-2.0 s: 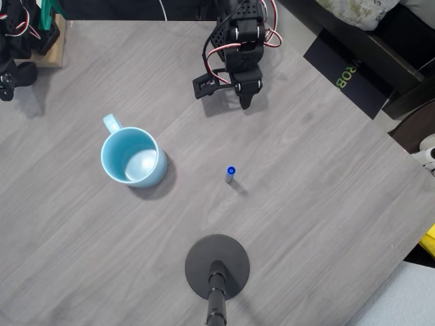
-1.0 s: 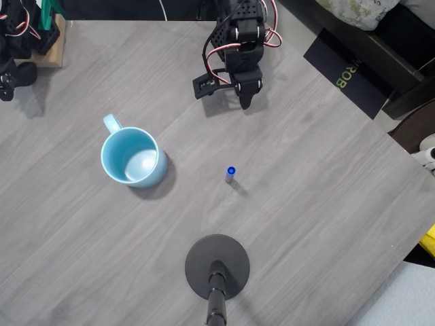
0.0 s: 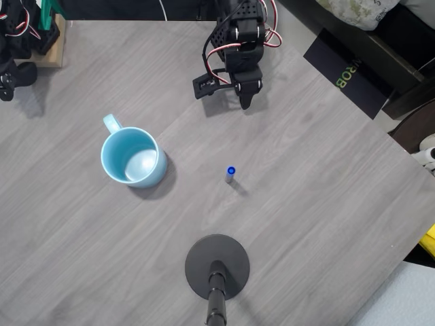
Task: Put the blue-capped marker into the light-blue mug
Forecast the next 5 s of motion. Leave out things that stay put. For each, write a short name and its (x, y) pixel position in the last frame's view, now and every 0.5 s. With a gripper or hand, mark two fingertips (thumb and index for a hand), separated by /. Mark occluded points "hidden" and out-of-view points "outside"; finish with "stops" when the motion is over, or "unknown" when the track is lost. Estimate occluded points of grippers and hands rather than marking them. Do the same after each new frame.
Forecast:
gripper: (243, 109)/(243, 109) (243, 109)/(243, 109) (243, 109)/(243, 109) (243, 109)/(243, 109) (243, 109)/(243, 109) (243, 109)/(243, 109) (243, 109)/(243, 109) (243, 109)/(243, 109) (244, 109)/(244, 109) (227, 111)/(227, 111) (208, 114)/(220, 117)

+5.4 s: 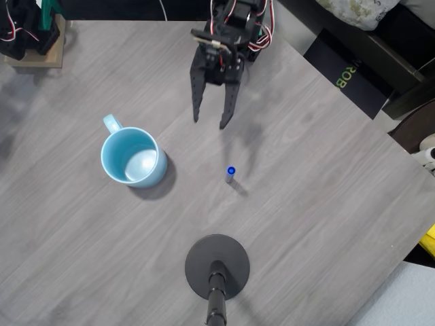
blue-capped marker: (230, 175) (230, 175) (230, 175) (235, 181) (244, 209) (243, 219) (241, 219) (241, 219) (243, 221) (246, 223) (249, 223)
gripper: (195, 125)/(216, 130) (209, 163)/(231, 167) (228, 171)/(249, 172) (225, 179)/(245, 180) (227, 190)/(245, 192) (238, 200)/(255, 205) (232, 199)/(248, 205) (227, 201)/(244, 206) (224, 201)/(240, 205) (231, 204)/(237, 205) (228, 203)/(233, 205)

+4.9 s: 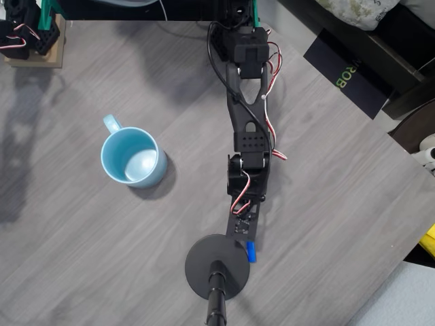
blue-capped marker: (249, 225) (247, 211) (246, 196) (205, 154) (169, 121) (153, 121) (129, 115) (120, 126) (108, 126) (110, 132) (115, 138)
gripper: (231, 205)/(237, 206) (239, 198)/(244, 199) (249, 171)/(256, 173) (215, 123)/(222, 125) (172, 118)/(179, 121) (162, 124)/(168, 127) (138, 124)/(144, 128) (130, 134)/(136, 138) (114, 132)/(119, 136) (119, 136)/(124, 141) (122, 140)/(127, 144)

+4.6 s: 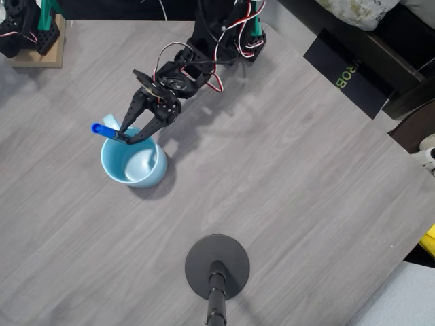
blue-capped marker: (111, 133) (116, 139) (124, 151) (133, 162) stops
human hand: outside outside outside outside outside (1, 81)/(13, 90) (18, 74)/(20, 91) (26, 70)/(23, 92) outside outside outside
gripper: (119, 137)/(124, 141) (122, 141)/(130, 148) (123, 142)/(138, 155) (139, 133)/(139, 133) (206, 126)/(206, 126) (234, 128)/(234, 128) (243, 124)/(243, 124) (238, 110)/(238, 110) stops

